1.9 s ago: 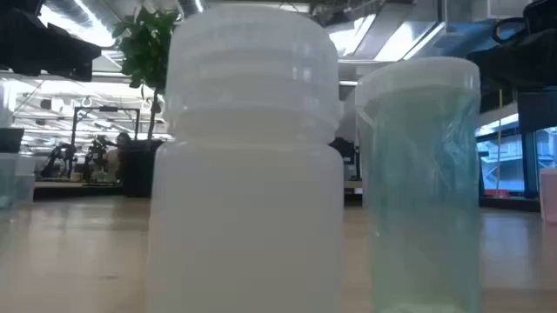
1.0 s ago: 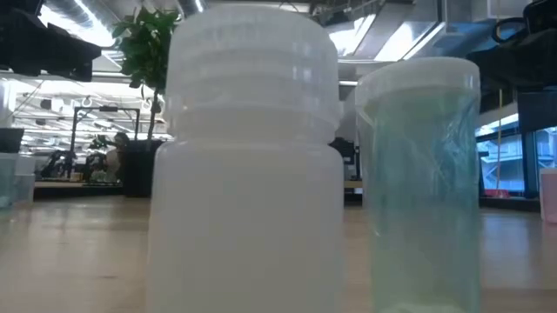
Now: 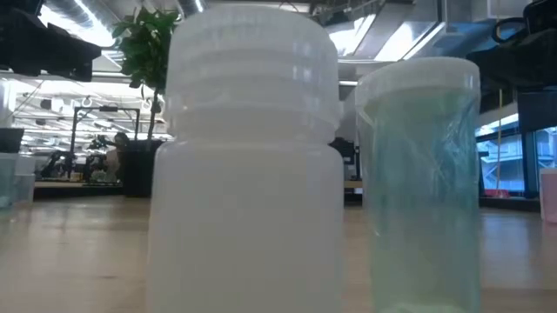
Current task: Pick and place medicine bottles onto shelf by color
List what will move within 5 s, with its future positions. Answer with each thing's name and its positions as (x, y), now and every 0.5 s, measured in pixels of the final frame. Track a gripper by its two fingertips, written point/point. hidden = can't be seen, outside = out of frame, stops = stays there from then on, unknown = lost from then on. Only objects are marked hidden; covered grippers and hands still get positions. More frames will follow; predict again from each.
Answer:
robot's left gripper: (97, 50)/(97, 50) (97, 50)/(97, 50) (97, 50)/(97, 50) (97, 50)/(97, 50) (97, 50)/(97, 50) (97, 50)/(97, 50) (97, 50)/(97, 50) (97, 50)/(97, 50) (119, 33)/(119, 33) (138, 7)/(138, 7) (129, 35)/(129, 35)
robot's right gripper: (471, 57)/(468, 58) outside outside outside outside (467, 25)/(467, 25) (437, 3)/(437, 3) (431, 15)/(431, 15) (443, 22)/(443, 22) (412, 23)/(412, 23) (395, 34)/(395, 34)

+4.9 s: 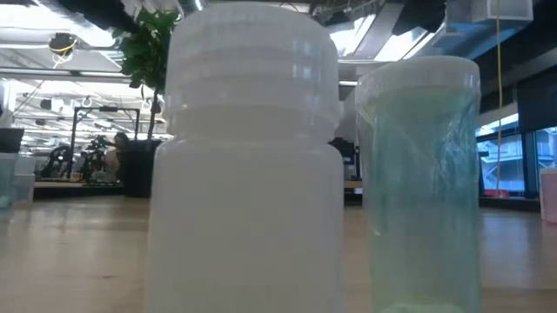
robot's left gripper: (138, 33)/(138, 33) (117, 28)/(117, 28) (119, 31)/(119, 31) stops
robot's right gripper: (395, 33)/(395, 34) (395, 30)/(395, 31) (393, 19)/(391, 29) (377, 11)/(368, 32) (346, 61)/(332, 67) (322, 107)/(312, 111) (323, 143)/(309, 145) (319, 150)/(303, 152) (316, 162)/(300, 162) (317, 168)/(301, 165) (314, 175)/(298, 172)

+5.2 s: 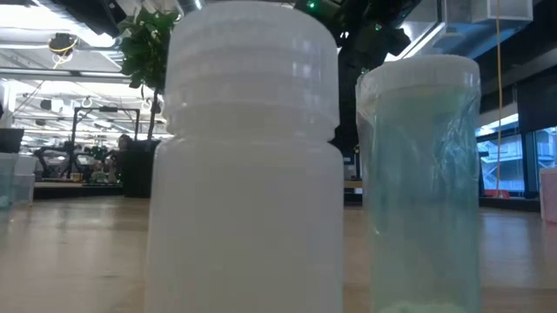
robot's left gripper: (116, 33)/(116, 33) (116, 33)/(116, 33) (116, 34)/(116, 34) (116, 34)/(116, 34) (117, 35)/(117, 35) (134, 44)/(134, 44) (139, 44)/(139, 44) stops
robot's right gripper: (313, 174)/(298, 172) (309, 179)/(296, 178) (307, 179)/(297, 178) (302, 177)/(297, 178) (299, 128)/(297, 133) (300, 109)/(303, 113) (319, 125)/(328, 127) (325, 128)/(333, 128) (331, 142)/(332, 141) (333, 150)/(337, 150) (335, 154)/(337, 154)

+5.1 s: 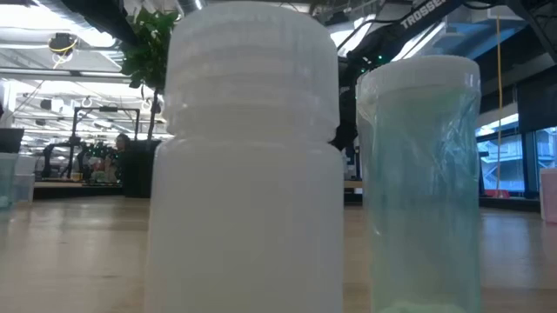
robot's left gripper: (139, 44)/(139, 44) (146, 45)/(146, 45) (146, 45)/(146, 45) (146, 45)/(146, 45) (146, 45)/(146, 45) (146, 45)/(146, 45) (146, 45)/(146, 45) (146, 45)/(146, 45) (143, 45)/(143, 45) (117, 47)/(117, 47) (90, 40)/(90, 40)
robot's right gripper: (335, 154)/(337, 154) (335, 156)/(337, 156) (335, 161)/(337, 161) (333, 165)/(335, 165) (336, 169)/(339, 169) (336, 169)/(341, 168) (341, 169)/(345, 169) (334, 145)/(339, 146) (322, 97)/(323, 102) (294, 54)/(288, 62) (292, 7)/(286, 28)

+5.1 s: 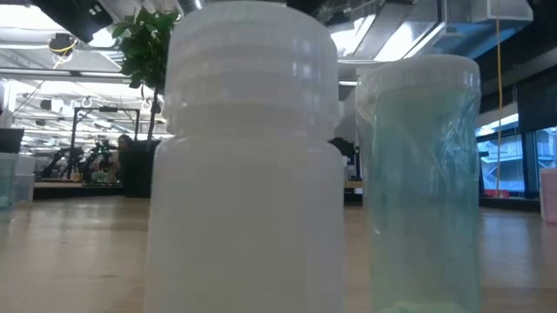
robot's right gripper: (292, 7)/(286, 30) (299, 76)/(292, 90) (317, 118)/(306, 122) (347, 94)/(338, 101) (321, 86)/(314, 98) (301, 116)/(295, 125) (302, 158)/(296, 161) (300, 166)/(293, 167) (302, 189)/(295, 187) (290, 183)/(287, 183) (290, 183)/(287, 183)

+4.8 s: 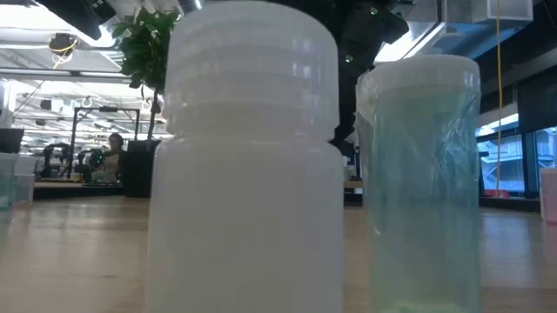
robot's left gripper: (98, 36)/(98, 36) (98, 36)/(98, 36) (98, 36)/(98, 36) (107, 36)/(107, 36) (109, 36)/(109, 36) (110, 35)/(110, 35) (110, 35)/(110, 35) (110, 35)/(110, 35) (128, 32)/(128, 32) (137, 33)/(137, 33) (135, 35)/(135, 35)
robot's right gripper: (290, 183)/(287, 183) (283, 176)/(281, 176) (273, 134)/(275, 138) (284, 94)/(289, 99) (302, 123)/(309, 125) (303, 139)/(310, 140) (305, 158)/(312, 158) stops

